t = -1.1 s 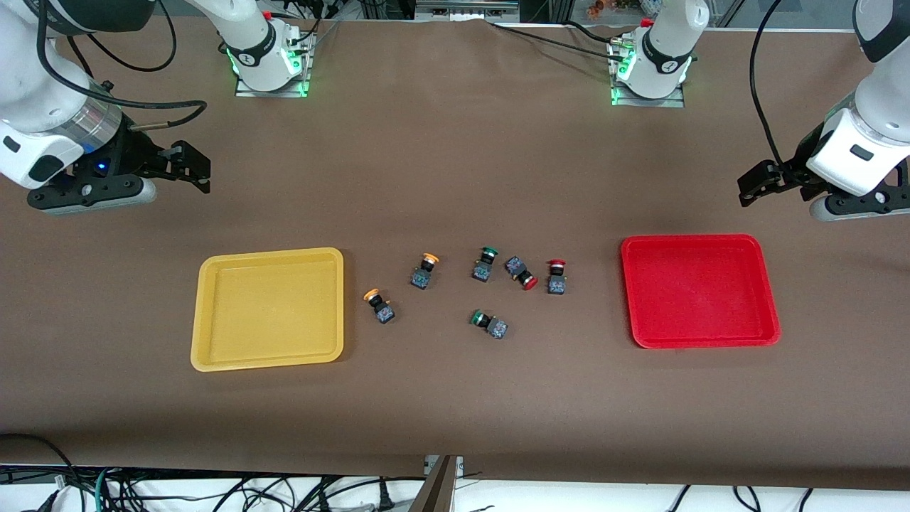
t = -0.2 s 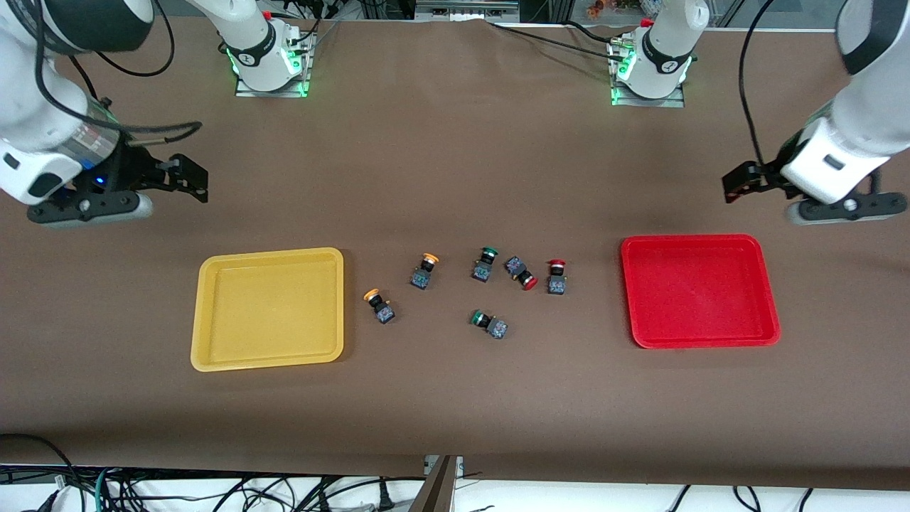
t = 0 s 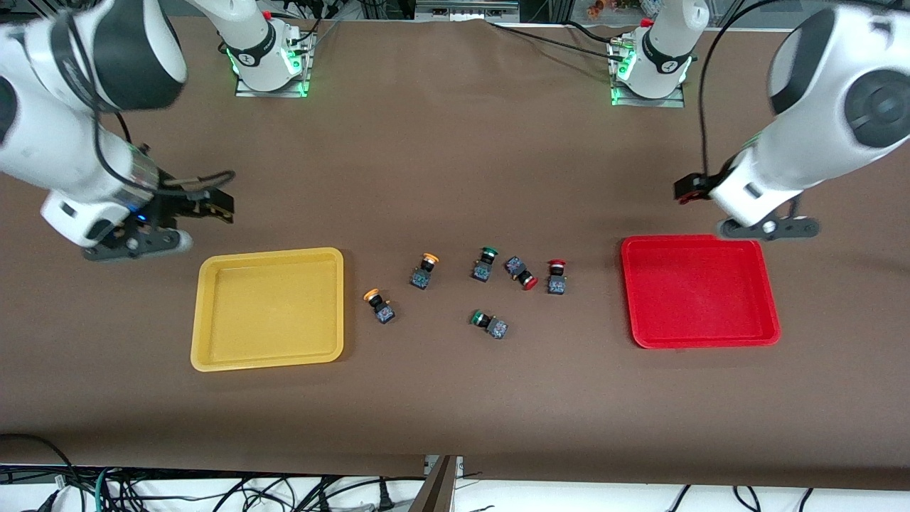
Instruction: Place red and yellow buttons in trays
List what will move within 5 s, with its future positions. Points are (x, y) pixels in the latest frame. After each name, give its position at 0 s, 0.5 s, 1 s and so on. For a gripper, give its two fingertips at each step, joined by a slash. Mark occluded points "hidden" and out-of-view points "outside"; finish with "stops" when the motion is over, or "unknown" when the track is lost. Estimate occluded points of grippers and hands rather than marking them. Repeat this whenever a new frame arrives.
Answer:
yellow-capped button: (380, 306) (380, 306) (370, 305) (348, 303) (327, 302) (303, 306) (278, 311) (276, 311) (276, 311) (276, 311) hidden
yellow-capped button: (424, 270) (424, 270) (424, 270) (424, 270) (424, 270) (424, 270) (424, 270) (424, 270) (424, 270) (413, 272) (344, 281)
red-capped button: (556, 277) (556, 277) (556, 277) hidden hidden hidden (681, 294) stops
robot's left gripper: (684, 199)/(737, 198) (597, 262)/(640, 264) (546, 268)/(583, 275) (546, 273)/(571, 278) (570, 276)/(587, 279) (686, 284)/(704, 286) (675, 286)/(698, 289) (649, 289)/(690, 295) (549, 292)/(587, 280) (504, 282)/(537, 268) (507, 272)/(525, 264)
robot's right gripper: (176, 226)/(228, 219) (306, 267)/(349, 256) (358, 300)/(394, 284) (373, 310)/(394, 300) (334, 308)/(351, 300) (265, 312)/(281, 303) (267, 311)/(297, 298) (354, 275)/(392, 279) (402, 267)/(435, 277) (416, 272)/(431, 276) (338, 286)/(355, 283)

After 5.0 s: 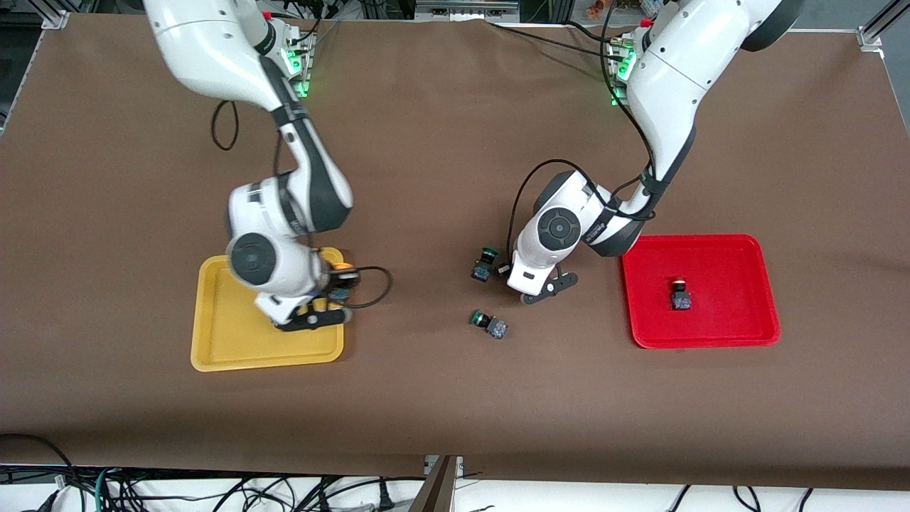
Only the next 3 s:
yellow-capped button: (340, 282) (330, 292) stops
robot's left gripper: (508, 272)/(525, 265) (548, 271)/(563, 264) (696, 273)/(715, 272) (706, 288)/(724, 290) (698, 289)/(723, 293) (715, 291)/(763, 298) (778, 253)/(835, 256)
robot's right gripper: (331, 287)/(348, 285) (306, 301)/(333, 295) (292, 296)/(332, 287) (228, 250)/(275, 239) (165, 208)/(218, 199) stops

